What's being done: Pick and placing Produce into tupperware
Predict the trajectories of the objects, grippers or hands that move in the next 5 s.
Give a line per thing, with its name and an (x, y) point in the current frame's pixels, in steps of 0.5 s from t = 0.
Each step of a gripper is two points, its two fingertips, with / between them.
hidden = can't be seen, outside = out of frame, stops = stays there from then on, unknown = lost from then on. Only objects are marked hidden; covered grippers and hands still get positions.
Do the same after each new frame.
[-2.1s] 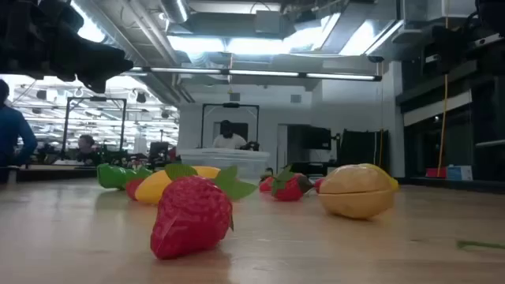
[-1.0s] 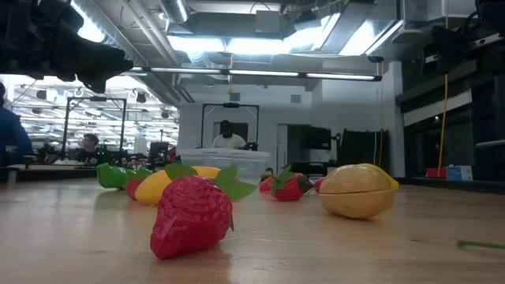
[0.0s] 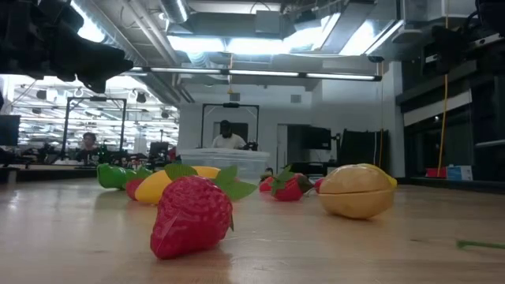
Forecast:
robot's left gripper: (133, 66)/(124, 57) (133, 66)/(124, 57) (133, 66)/(124, 57) (133, 66)/(124, 57) (133, 66)/(124, 57) (133, 66)/(124, 57) (133, 66)/(124, 57) (133, 66)/(125, 57) (133, 66)/(125, 56) (139, 62)/(135, 55) (154, 64)/(151, 59)
robot's right gripper: (481, 9)/(432, 32) (481, 9)/(432, 31) (481, 9)/(432, 31) (481, 9)/(432, 32) (481, 9)/(432, 31) (481, 9)/(432, 32) (481, 8)/(432, 31) (482, 8)/(433, 31) (472, 7)/(427, 35) (408, 44)/(391, 62) (377, 63)/(368, 73)

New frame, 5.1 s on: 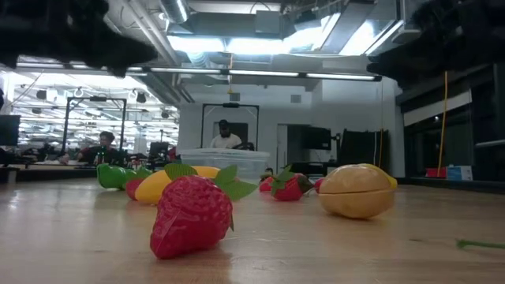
yellow toy lemon: (376, 181) (376, 181) (376, 181) (376, 181) (376, 181) (376, 181) (376, 181) (376, 181) (382, 181) (389, 183) (391, 184)
robot's left gripper: (159, 52)/(156, 48) (185, 59)/(184, 58) (193, 79)/(191, 77) (188, 89)/(184, 88) (179, 104)/(175, 106) stops
robot's right gripper: (372, 60)/(365, 67) (361, 63)/(359, 65) (360, 49)/(350, 64) (350, 74)/(343, 89) (353, 110)/(352, 120) (367, 137)/(366, 143) (367, 158)/(367, 161) (363, 167)/(363, 169) (366, 179)/(366, 179) (390, 202)/(384, 196) (384, 201)/(377, 197)

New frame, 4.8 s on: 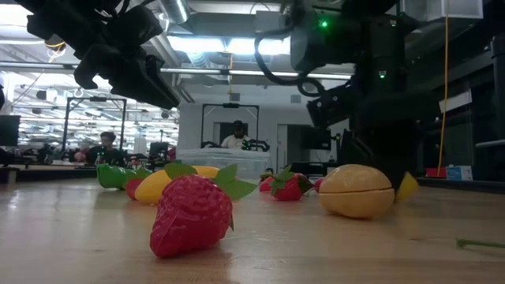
yellow toy lemon: (394, 185) (387, 183) (379, 182) (378, 181) (381, 181) (376, 174) (342, 135) (327, 108) (324, 90) (335, 79) (343, 73)
robot's left gripper: (178, 106)/(173, 108) (178, 106)/(172, 108) (178, 106)/(173, 108) (178, 106)/(172, 108) (178, 106)/(173, 108) (178, 106)/(173, 108) (176, 107)/(173, 108) (164, 100)/(163, 100) (139, 66)/(139, 66) (133, 74)/(131, 74) (133, 75)/(132, 74)
robot's right gripper: (388, 202)/(382, 196) (402, 201)/(390, 195) (402, 201)/(389, 195) (390, 201)/(380, 196) (386, 201)/(378, 196) (369, 199)/(364, 195) (332, 156)/(333, 160) (312, 95)/(315, 105) (308, 80)/(306, 91) (327, 64)/(318, 78) (351, 60)/(334, 76)

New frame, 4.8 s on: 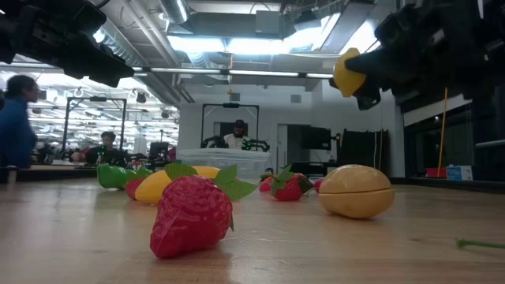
yellow toy lemon: (349, 73) (335, 73) (321, 74) (308, 74) (270, 91) (239, 112) (229, 128) (227, 135) (226, 136) (225, 135) (225, 140)
robot's left gripper: (133, 75)/(133, 74) (134, 76)/(131, 74) (135, 76)/(130, 73) (136, 77)/(129, 73) (135, 77)/(130, 74) (134, 78)/(130, 76) (132, 91)/(126, 88) (137, 95)/(131, 92) stops
robot's right gripper: (344, 68)/(330, 83) (360, 55)/(340, 73) (328, 63)/(322, 77) (293, 76)/(294, 85) (254, 92)/(255, 97) (231, 120)/(231, 122) (220, 129)/(220, 130) (221, 142)/(221, 142) (222, 140)/(221, 140) (220, 138)/(221, 138) (219, 155)/(221, 155)

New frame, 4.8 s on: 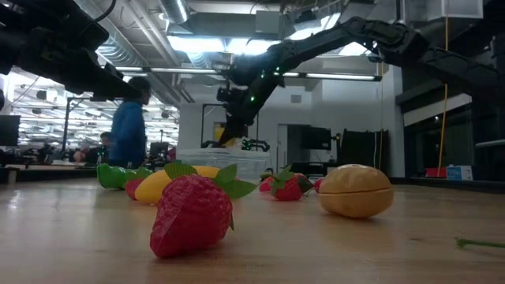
robot's left gripper: (138, 95)/(132, 92) (138, 96)/(131, 92) (137, 95)/(132, 92) (138, 96)/(131, 92) (137, 96)/(132, 92) (137, 95)/(133, 93) (136, 95)/(133, 93) (131, 97)/(130, 96) (121, 92)/(121, 92) (132, 75)/(129, 73) (137, 70)/(136, 70)
robot's right gripper: (220, 146)/(223, 146) (221, 154)/(223, 155) (222, 154)/(225, 157) (220, 153)/(223, 156) (230, 127)/(231, 129) (235, 128)/(235, 128) (242, 96)/(242, 96) (250, 81)/(250, 81) (236, 84)/(236, 85) (280, 62)/(280, 63) (310, 65)/(309, 66)

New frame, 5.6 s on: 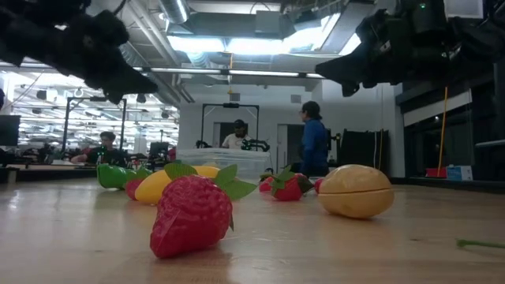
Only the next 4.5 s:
green toy pepper: (118, 177) (118, 177) (118, 177) (118, 177) (118, 177) (119, 177) (131, 177) (139, 177) stops
robot's left gripper: (159, 90)/(159, 90) (173, 97)/(173, 97) (152, 117)/(152, 117) (109, 134)/(116, 132) (112, 136)/(124, 133) (103, 170)/(113, 174) (120, 186)/(129, 189) (88, 191)/(91, 190) (75, 192)/(68, 192) (118, 151)/(102, 157)
robot's right gripper: (315, 70)/(314, 71) (317, 84)/(317, 85) (321, 80)/(320, 81) (324, 80)/(323, 81) (325, 84)/(324, 86) (326, 86)/(325, 87) (327, 91)/(326, 92) stops

